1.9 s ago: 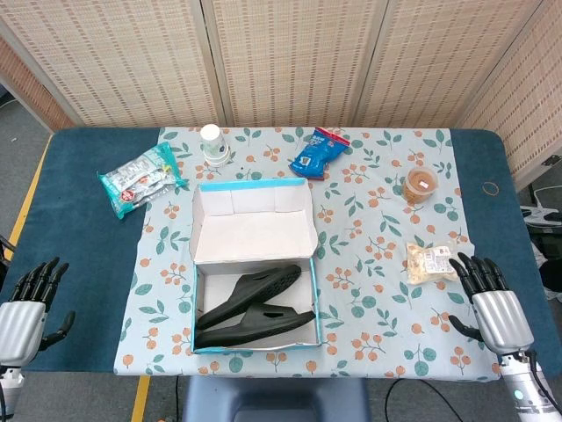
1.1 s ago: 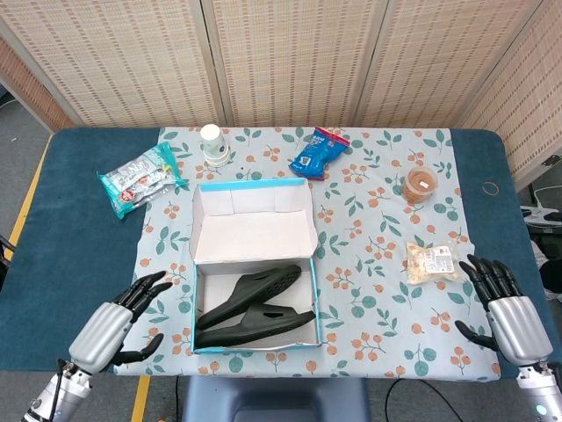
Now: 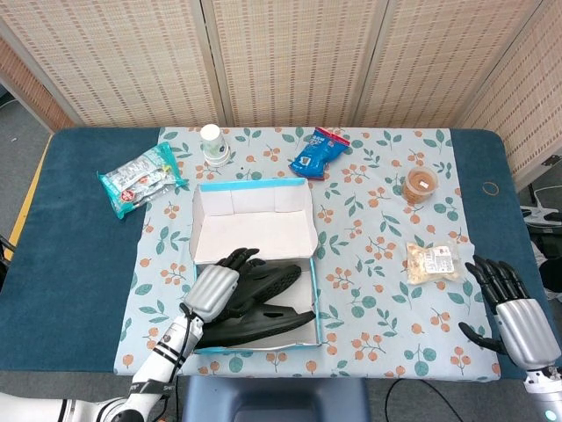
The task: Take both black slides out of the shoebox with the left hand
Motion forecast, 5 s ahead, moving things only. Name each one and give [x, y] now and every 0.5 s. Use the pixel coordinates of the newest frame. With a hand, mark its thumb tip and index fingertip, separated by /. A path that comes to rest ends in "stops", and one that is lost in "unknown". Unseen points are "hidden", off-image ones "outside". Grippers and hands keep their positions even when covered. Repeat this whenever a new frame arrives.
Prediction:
black slide: [250, 294] [250, 294] [251, 295] [248, 298] [252, 301] [252, 292] [217, 249] [149, 205] [120, 215] [125, 237] [133, 238]
black slide: [256, 326] [256, 326] [256, 328] [253, 332] [255, 338] stops
open blue and white shoebox: [255, 266] [255, 266] [255, 266] [250, 271] [251, 276] stops
left robot hand: [246, 309]/[264, 262] [256, 308]/[274, 267] [252, 310]/[269, 273] [246, 314]/[262, 278] [249, 314]/[268, 280] [246, 304]/[266, 271] [208, 263]/[225, 228] [143, 222]/[154, 183] [117, 228]/[125, 194] [122, 255]/[130, 219] [130, 266]/[132, 223]
right robot hand: [459, 324]/[465, 263] [460, 320]/[466, 260] [463, 320]/[471, 259] [465, 320]/[473, 259] [466, 320]/[474, 259] [467, 320]/[476, 259] [468, 320]/[478, 260] [467, 325]/[475, 264] [463, 332]/[469, 271] [462, 337]/[465, 276] [461, 338]/[464, 277]

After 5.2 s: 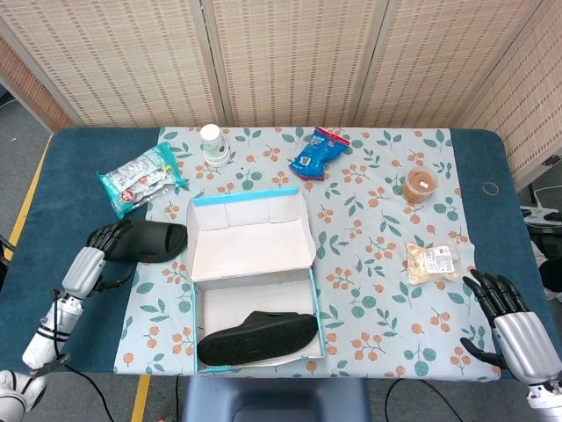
black slide: [258, 339] [258, 339] [258, 339] [258, 339] [258, 339] [257, 339] [254, 344] [252, 348] [258, 335] [260, 318] [252, 314]
open blue and white shoebox: [254, 280] [254, 280] [254, 280] [254, 280] [254, 280] [254, 280] [252, 286] [251, 292] [255, 287] [256, 279] [251, 273]
left robot hand: [133, 269]/[132, 225] [148, 288]/[148, 235] [215, 350]/[241, 307] [247, 352]/[273, 307] [252, 346]/[277, 312] [249, 344]/[274, 310] [246, 346]/[269, 314] [242, 348]/[264, 322] [246, 334]/[270, 310] [248, 323]/[268, 295] [243, 319]/[260, 293]
right robot hand: [461, 338]/[463, 278] [458, 338]/[459, 277] [452, 344]/[451, 283] [454, 345]/[453, 284] [455, 344]/[454, 283] [455, 344]/[454, 283] [457, 343]/[457, 282] [459, 343]/[460, 281] [460, 343]/[462, 281] [457, 344]/[458, 282] [426, 348]/[418, 291]

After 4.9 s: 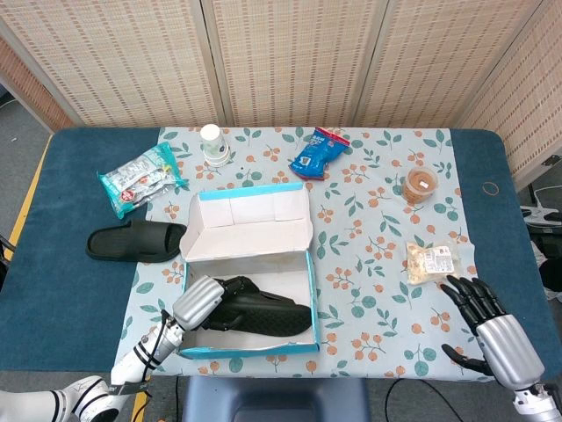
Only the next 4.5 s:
black slide: [249, 312] [262, 320] [256, 305] [220, 253] [129, 218] [98, 252] [109, 273] [105, 279] [104, 283] [106, 277]
open blue and white shoebox: [249, 271] [258, 283] [253, 287] stops
left robot hand: [241, 317]/[258, 291] [251, 327]/[269, 300] [244, 310]/[261, 284] [205, 265]/[217, 234] [119, 228]/[123, 196] [88, 264]/[88, 234] [98, 286]/[105, 253] [95, 303]/[104, 263] [90, 328]/[96, 282] [88, 344]/[94, 301]
right robot hand: [443, 345]/[441, 285] [361, 358]/[328, 316] [357, 366]/[319, 326] [421, 341]/[417, 286] [452, 357]/[456, 298] [464, 357]/[469, 297] [458, 367]/[459, 306] [451, 373]/[448, 311] stops

